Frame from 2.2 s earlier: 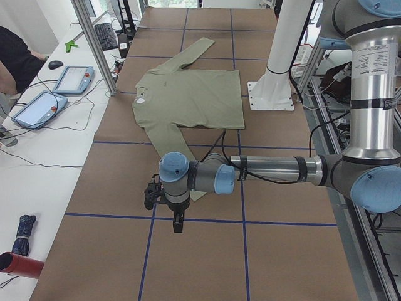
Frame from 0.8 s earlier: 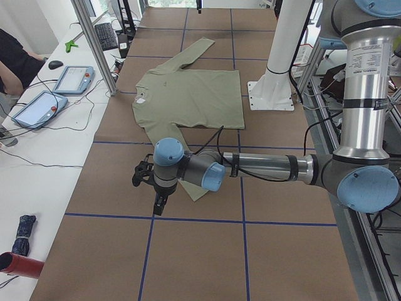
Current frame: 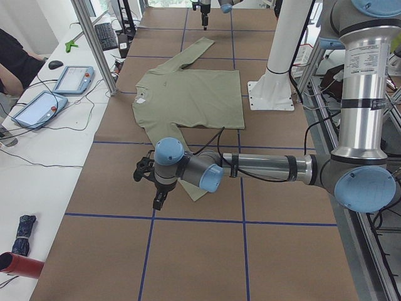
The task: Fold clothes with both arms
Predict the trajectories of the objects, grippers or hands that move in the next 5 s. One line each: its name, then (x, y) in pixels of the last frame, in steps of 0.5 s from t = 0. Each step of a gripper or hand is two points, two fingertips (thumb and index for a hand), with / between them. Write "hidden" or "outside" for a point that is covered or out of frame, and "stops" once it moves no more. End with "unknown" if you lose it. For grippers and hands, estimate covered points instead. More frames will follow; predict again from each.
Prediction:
robot's right gripper: (206, 30)/(204, 26) (208, 37)/(206, 32) (209, 40)/(208, 35) (209, 41)/(208, 36) (209, 42)/(208, 36) (210, 42)/(208, 37) (209, 42)/(209, 40) (209, 41)/(209, 40) (201, 41)/(201, 41) (183, 44)/(183, 43) (165, 55)/(165, 55)

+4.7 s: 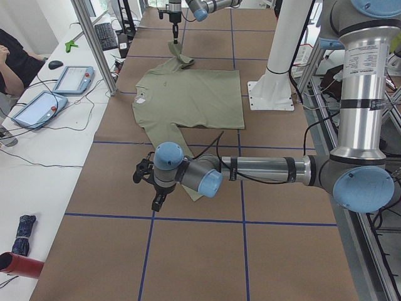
human hand: (2, 46)/(9, 51) (1, 46)/(6, 50) (1, 46)/(6, 49) (2, 46)/(8, 49) (2, 45)/(9, 49) (2, 46)/(8, 49) (1, 46)/(7, 49) outside outside outside (6, 41)/(12, 41)
robot's left gripper: (159, 207)/(168, 187) (158, 207)/(168, 188) (159, 209)/(168, 189) (160, 211)/(169, 191) (157, 211)/(166, 192) (155, 211)/(164, 191) (155, 212)/(164, 192) (154, 204)/(161, 185) (175, 194)/(176, 176) (198, 185)/(195, 168) (199, 194)/(194, 178)
robot's right gripper: (176, 44)/(176, 44) (164, 65)/(164, 65) (174, 88)/(174, 88) (185, 101)/(185, 100) (184, 105)/(183, 105) (182, 105)/(182, 104) (186, 109)/(183, 102) (184, 97)/(183, 88) (182, 71)/(184, 62) (189, 50)/(189, 41) (193, 45)/(193, 37)

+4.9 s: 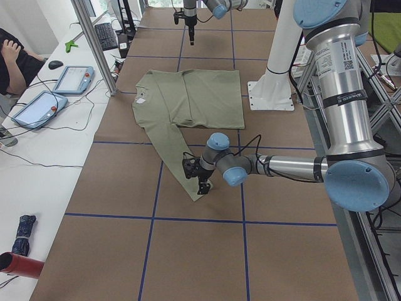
olive green long-sleeve shirt: (184, 111) (184, 111) (184, 111) (184, 111) (184, 111) (184, 111) (184, 111) (184, 110) (185, 108) (185, 106) (186, 100)
robot's left gripper: (199, 192)/(194, 177) (199, 199)/(194, 183) (201, 199)/(196, 183) (203, 200)/(198, 184) (205, 199)/(199, 184) (206, 197)/(202, 186) (205, 192)/(204, 188) (208, 182)/(208, 182) (199, 158)/(199, 158) (169, 114)/(169, 114) (160, 72)/(160, 72)
robot's right gripper: (193, 45)/(192, 37) (193, 45)/(193, 37) (193, 45)/(193, 37) (193, 44)/(193, 37) (194, 44)/(193, 36) (194, 43)/(193, 36) (194, 43)/(193, 36) (194, 43)/(193, 36) (196, 40)/(196, 33) (199, 38)/(199, 30) (201, 36)/(201, 29)

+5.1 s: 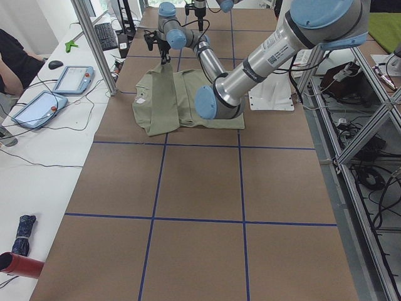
robot's left gripper: (164, 65)/(163, 65) (184, 55)/(184, 54) (190, 59)/(189, 58) (202, 65)/(198, 54) (201, 73)/(199, 60) (205, 96)/(205, 83) (209, 102)/(209, 89) stops
robot's right gripper: (202, 35)/(201, 28) (202, 35)/(202, 28) (202, 35)/(202, 28) (201, 36)/(201, 29) (203, 42)/(203, 36) (215, 59)/(216, 53) (230, 70)/(231, 64) (235, 75)/(235, 68) (235, 76)/(235, 69) (235, 75)/(235, 69) (235, 73)/(235, 73)

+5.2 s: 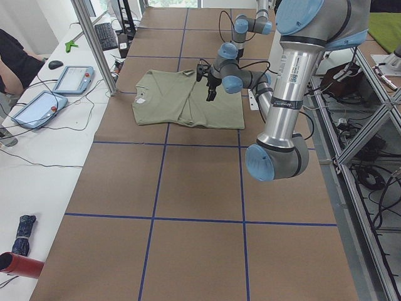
olive green long-sleeve shirt: (189, 98) (189, 98) (189, 98) (189, 98) (189, 98) (189, 98) (189, 98) (190, 96) (195, 92) stops
robot's left gripper: (208, 101)/(208, 87) (210, 114)/(209, 101) (230, 121)/(226, 110) (241, 127)/(236, 116) (241, 130)/(237, 121) (241, 130)/(238, 124) (240, 126)/(240, 126) (241, 121)/(241, 121) (251, 106)/(251, 106) (263, 95)/(263, 95) (245, 93)/(245, 93)
robot's right gripper: (235, 73)/(235, 72) (235, 71)/(235, 71) (234, 69)/(234, 69) (232, 68)/(232, 68) (230, 67)/(230, 67) (230, 67)/(230, 67) (229, 66)/(230, 66) (230, 64)/(230, 64) (241, 55)/(241, 54) (251, 46)/(251, 45) (229, 44)/(229, 44)

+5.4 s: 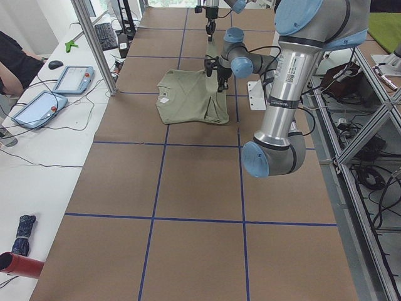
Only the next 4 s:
olive green long-sleeve shirt: (195, 94) (191, 93) (189, 94) (187, 94) stops
robot's left gripper: (220, 92)/(220, 92) (191, 97)/(191, 97) (174, 114)/(174, 114) (166, 122)/(166, 121) (163, 119)/(163, 119) (161, 119)/(161, 119) (158, 119)/(158, 119) (158, 117)/(158, 117) (159, 119)/(158, 113)
robot's right gripper: (211, 42)/(211, 42) (190, 47)/(190, 47) (178, 54)/(178, 54) (172, 58)/(172, 58) (171, 59)/(171, 59) (167, 59)/(167, 59) stops

